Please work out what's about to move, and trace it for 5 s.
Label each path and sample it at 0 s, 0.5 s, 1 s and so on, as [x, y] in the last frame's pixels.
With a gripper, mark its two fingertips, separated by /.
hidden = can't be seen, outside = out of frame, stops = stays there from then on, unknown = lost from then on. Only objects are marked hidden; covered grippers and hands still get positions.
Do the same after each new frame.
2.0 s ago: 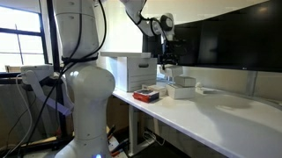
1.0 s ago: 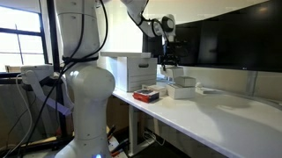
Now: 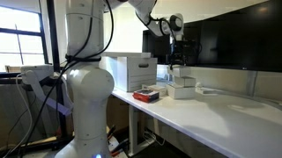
small plain white box: [179, 71] [181, 71] [183, 70] [185, 72] stops
gripper: [183, 70]/[172, 70] [185, 70]/[174, 70] [187, 69]/[176, 69] [188, 70]/[178, 71] [189, 71]/[178, 72] [190, 71]/[178, 71] [190, 69]/[178, 69] [190, 67]/[178, 67] [186, 64]/[174, 64] [178, 65]/[167, 65] [171, 68]/[161, 67]

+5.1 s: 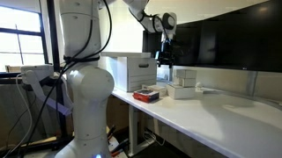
gripper: [170, 68]/[160, 67] [164, 72]/[154, 72] [161, 78]/[152, 77] [158, 80]/[150, 80] [158, 81]/[149, 81] [158, 82]/[149, 83] [158, 83]/[149, 84] [158, 85]/[149, 86] [158, 86]/[149, 87] stops

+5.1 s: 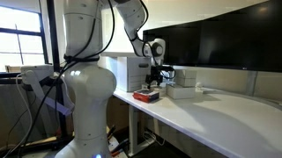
white box with printed label: [154, 90] [154, 90] [155, 89] [156, 87] [157, 83] [157, 78] [159, 72] [162, 64] [168, 60] [173, 58] [179, 58]
gripper: [157, 88]/[149, 89] [157, 89]/[150, 89] [158, 88]/[150, 89] [160, 86]/[152, 86] [161, 81]/[152, 81] [161, 78]/[152, 77] [162, 72]/[153, 72] [166, 64]/[157, 64] [171, 59]/[162, 60] [177, 57]/[167, 58] [183, 57]/[172, 58]

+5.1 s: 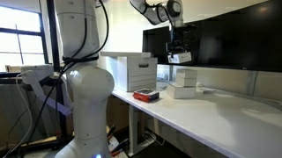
white box with printed label: [180, 58] [183, 59] [185, 60] [186, 62] [186, 63] [186, 63] [186, 64] stops
gripper: [184, 57]/[173, 58] [188, 58]/[176, 59] [189, 59]/[178, 60] [191, 61]/[180, 62] [192, 62]/[180, 63] [192, 63]/[180, 63] [191, 63]/[180, 64] [191, 63]/[179, 63] [192, 62]/[180, 62] [192, 60]/[180, 61] [191, 57]/[178, 58]

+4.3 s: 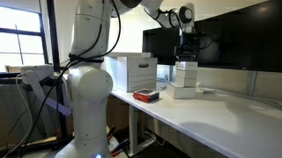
gripper: [192, 61]/[180, 62] [192, 59]/[180, 60] [189, 56]/[176, 57] [183, 54]/[170, 55] [177, 58]/[164, 58] [175, 61]/[161, 61] [176, 64]/[161, 64] [177, 62]/[162, 62] [179, 62]/[162, 62] [169, 60]/[155, 59] [174, 62]/[160, 60]

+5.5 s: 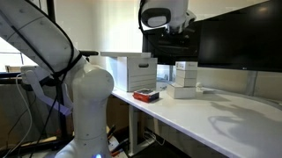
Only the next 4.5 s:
gripper: [182, 50]/[167, 48] [181, 51]/[166, 48] [178, 53]/[162, 50] [181, 58]/[165, 56] [181, 59]/[165, 57] [182, 60]/[166, 59] [190, 62]/[174, 63] [196, 62]/[180, 64] [200, 69]/[185, 69] [200, 73]/[185, 72]

